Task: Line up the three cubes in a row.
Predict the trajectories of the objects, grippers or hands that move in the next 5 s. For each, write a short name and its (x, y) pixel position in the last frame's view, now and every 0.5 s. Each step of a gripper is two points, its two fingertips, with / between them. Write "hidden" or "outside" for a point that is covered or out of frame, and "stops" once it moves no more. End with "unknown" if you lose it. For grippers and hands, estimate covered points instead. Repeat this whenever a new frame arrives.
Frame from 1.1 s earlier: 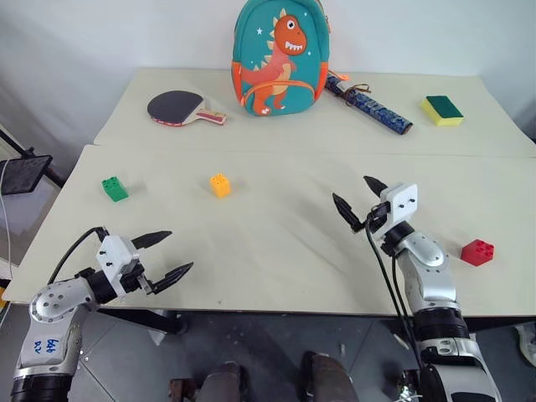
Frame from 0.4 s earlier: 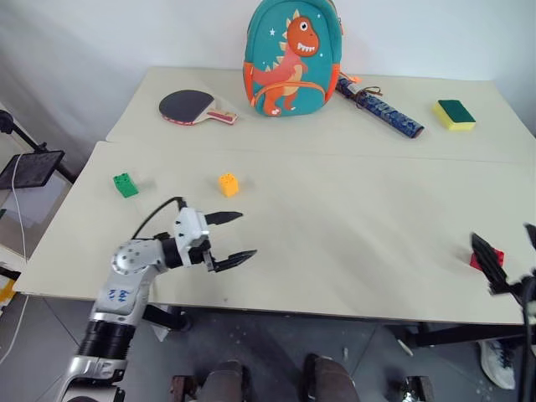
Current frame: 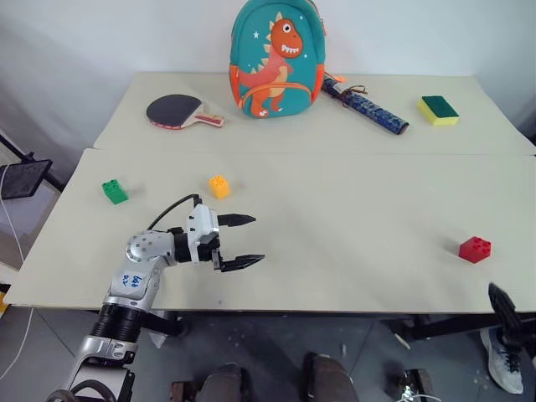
red cube brick: (475, 250) (489, 260) (458, 247) (345, 218) (341, 245) (343, 245) stops
green cube brick: (115, 191) (128, 184) (126, 185) (119, 187) (118, 188) (121, 186) (125, 184) hidden hidden (184, 199) (244, 222)
yellow cube brick: (219, 187) (231, 184) (229, 184) (224, 185) (224, 185) (227, 185) stops
left gripper: (256, 219)/(265, 256) (254, 227)/(262, 265) (248, 229)/(258, 265) (233, 234)/(245, 269) (221, 236)/(235, 270) (160, 220)/(186, 229) (99, 203)/(136, 189) (109, 183)/(145, 170) (121, 183)/(137, 174) (180, 195)/(193, 199) (247, 211)/(255, 230)
right gripper: (491, 283)/(534, 276) (472, 245)/(519, 249) (438, 245)/(470, 243) (335, 224)/(347, 205) (326, 260)/(323, 232) (344, 252)/(348, 218) (362, 244)/(374, 204) (361, 247)/(374, 209) (361, 246)/(376, 209) (369, 257)/(385, 219) (376, 272)/(392, 234)

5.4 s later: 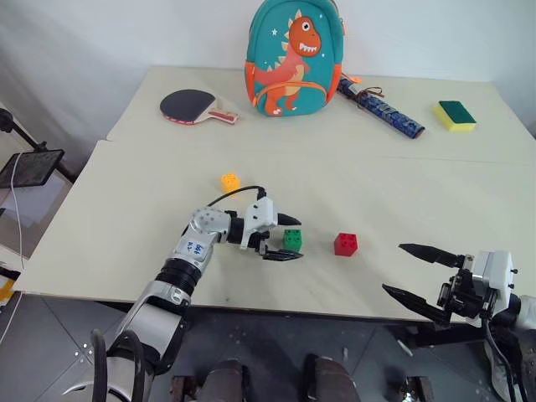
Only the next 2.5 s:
yellow cube brick: (230, 184) (229, 184) (231, 184) (226, 187) (228, 197) (236, 226)
left gripper: (301, 224)/(304, 255) (247, 201)/(259, 231) (186, 184)/(210, 204) (212, 172)/(231, 189) (219, 191)/(230, 203) (231, 218)/(236, 234)
right gripper: (382, 285)/(399, 245) (372, 274)/(389, 235) (364, 261)/(380, 221) (364, 265)/(382, 226) (366, 270)/(387, 232) (366, 277)/(384, 238)

